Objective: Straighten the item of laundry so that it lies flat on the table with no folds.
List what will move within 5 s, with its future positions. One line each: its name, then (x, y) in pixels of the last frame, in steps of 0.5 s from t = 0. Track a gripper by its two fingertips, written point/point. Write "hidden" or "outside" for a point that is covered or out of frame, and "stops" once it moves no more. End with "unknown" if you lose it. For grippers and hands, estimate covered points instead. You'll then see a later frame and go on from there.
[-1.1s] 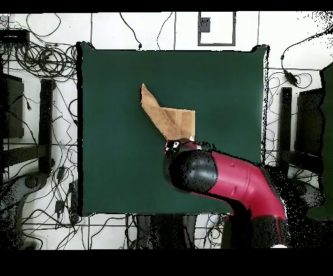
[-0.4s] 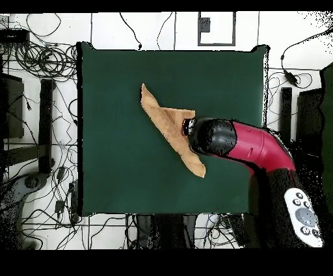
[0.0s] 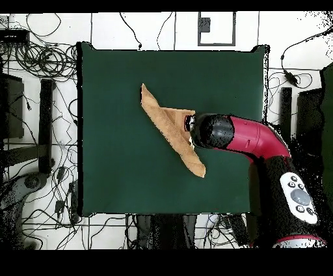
tan towel: (173, 129) (173, 129) (173, 129) (173, 129) (173, 129) (171, 130) (168, 132) (165, 134) (163, 136) (162, 137) (160, 139)
gripper: (194, 121)/(206, 121) (195, 113)/(206, 113) (185, 108)/(196, 107) (172, 106)/(183, 105) (177, 117)/(187, 117) (170, 121)/(180, 122) (163, 121)/(173, 122) (158, 120)/(168, 120) (151, 121)/(161, 120) (144, 124)/(153, 124) (138, 127)/(147, 127)

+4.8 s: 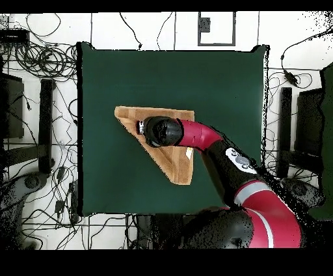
tan towel: (161, 138) (157, 141) (156, 143) stops
gripper: (140, 125)/(150, 125) (134, 130)/(144, 130) (127, 137)/(136, 137) (126, 140)/(135, 140) (127, 139)/(137, 139) (135, 143)/(145, 143) (148, 146)/(157, 147) (151, 148)/(160, 149) (148, 153)/(157, 153) (142, 156)/(151, 156) (141, 157)/(150, 157)

